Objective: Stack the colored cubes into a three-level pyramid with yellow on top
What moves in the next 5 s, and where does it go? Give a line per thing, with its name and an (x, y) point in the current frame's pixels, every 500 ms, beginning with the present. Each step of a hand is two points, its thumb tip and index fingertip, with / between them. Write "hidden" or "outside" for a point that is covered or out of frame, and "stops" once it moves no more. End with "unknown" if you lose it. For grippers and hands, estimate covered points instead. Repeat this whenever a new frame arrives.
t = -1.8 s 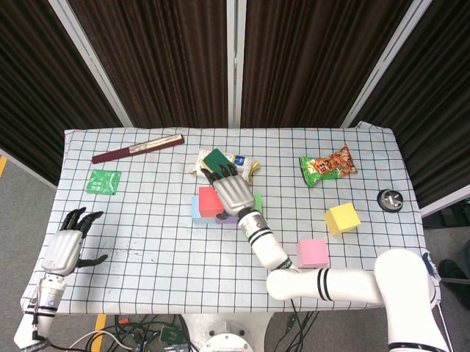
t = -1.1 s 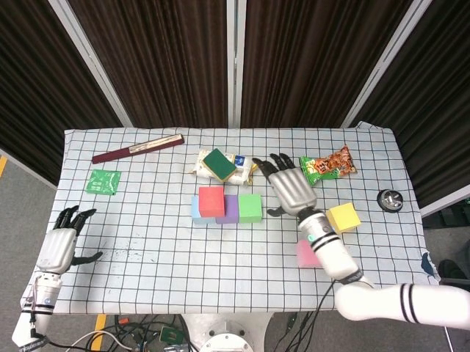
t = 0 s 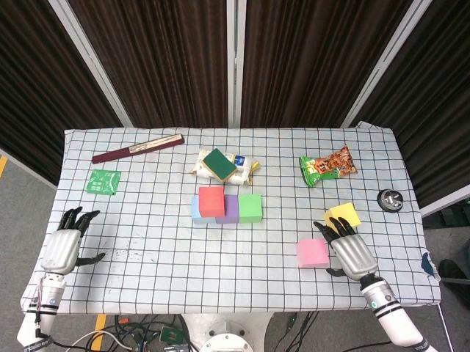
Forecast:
pink cube: (312, 253) (314, 254) (302, 232) (270, 205) (248, 202) (245, 201) stops
right robot hand: (327, 270)/(314, 222) (319, 268)/(308, 221) (308, 246)/(298, 196) (278, 218)/(261, 168) (254, 213)/(234, 166) (251, 211)/(234, 164) (248, 212)/(230, 165) (248, 211)/(230, 164) (248, 211)/(231, 164) (248, 211)/(232, 164) (250, 210)/(236, 163)

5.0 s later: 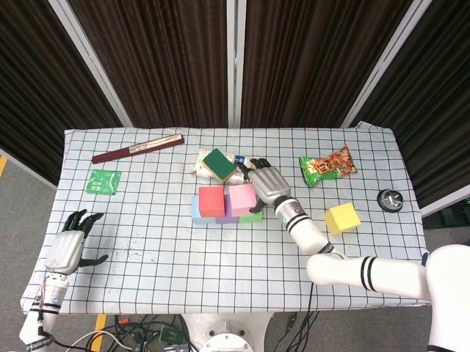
right robot hand: (250, 210)/(236, 163) (248, 210)/(235, 162) (245, 210)/(233, 162) (244, 210)/(233, 162) (244, 211)/(233, 162) (244, 211)/(233, 163) (243, 210)/(233, 163) (242, 210)/(232, 163) (243, 210)/(232, 163) (252, 208)/(240, 160) (273, 201)/(261, 150)

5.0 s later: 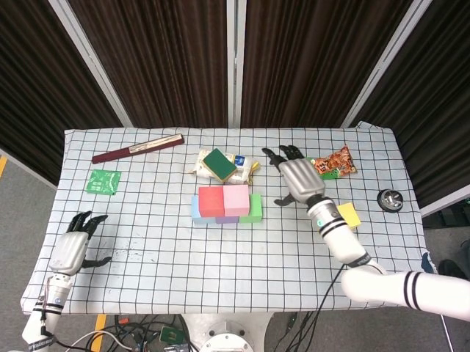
yellow cube: (342, 219) (342, 219) (342, 219) (340, 219) (335, 221) (322, 223) (317, 227) (306, 225) (307, 225) (315, 229) (321, 231)
left robot hand: (111, 258)/(107, 216) (115, 260)/(113, 219) (116, 260)/(115, 219) (117, 260)/(115, 219) (117, 260)/(115, 219) (117, 260)/(115, 219) (117, 261)/(117, 220) (117, 260)/(115, 219) (118, 262)/(117, 221) stops
right robot hand: (275, 201)/(262, 149) (348, 217)/(332, 170) (360, 232)/(337, 189) (347, 235)/(324, 193) (338, 233)/(320, 190) (326, 236)/(314, 187) (319, 238)/(311, 191) (306, 236)/(307, 188) (309, 237)/(312, 189) (319, 242)/(318, 195) (326, 246)/(323, 198)

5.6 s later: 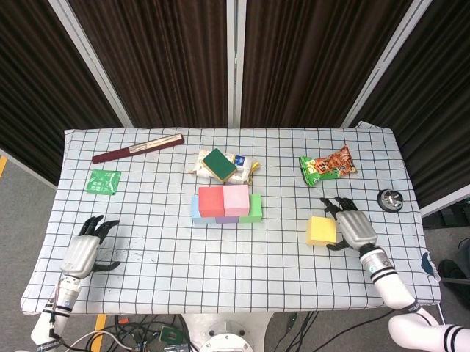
yellow cube: (321, 231) (321, 231) (323, 229) (317, 197) (259, 175) (231, 186) (228, 194) (222, 191) stops
left robot hand: (120, 263)/(119, 221) (120, 263)/(120, 221) (120, 263)/(119, 221) (120, 263)/(119, 221) (119, 261)/(117, 219) (118, 258)/(115, 216) (115, 252)/(109, 210) (108, 247)/(100, 205) (107, 246)/(98, 204) stops
right robot hand: (327, 246)/(320, 199) (327, 246)/(317, 199) (326, 242)/(318, 196) (323, 212)/(316, 160) (267, 191)/(250, 135) (238, 199)/(218, 147) (236, 207)/(215, 155) (228, 204)/(208, 153) (227, 202)/(206, 152) stops

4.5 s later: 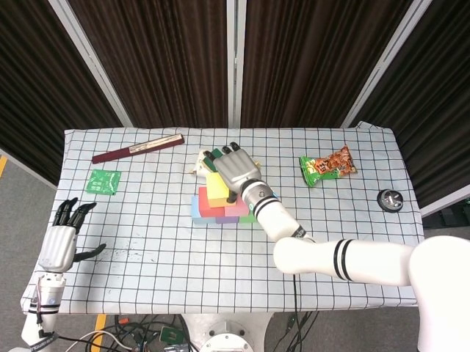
left robot hand: (105, 245)/(96, 203) (104, 245)/(95, 203) (104, 244)/(95, 203) (104, 245)/(95, 204) (104, 245)/(95, 203) (104, 244)/(94, 203) (104, 245)/(94, 203) (104, 245)/(94, 204) (96, 246)/(88, 205) (83, 248)/(78, 205) (76, 255)/(70, 209)
right robot hand: (227, 200)/(204, 153) (225, 201)/(203, 153) (225, 202)/(203, 154) (225, 202)/(203, 155) (225, 202)/(203, 155) (225, 203)/(203, 155) (225, 205)/(203, 157) (260, 197)/(240, 143) (322, 221)/(312, 164) (390, 269)/(395, 213) (404, 280)/(414, 226)

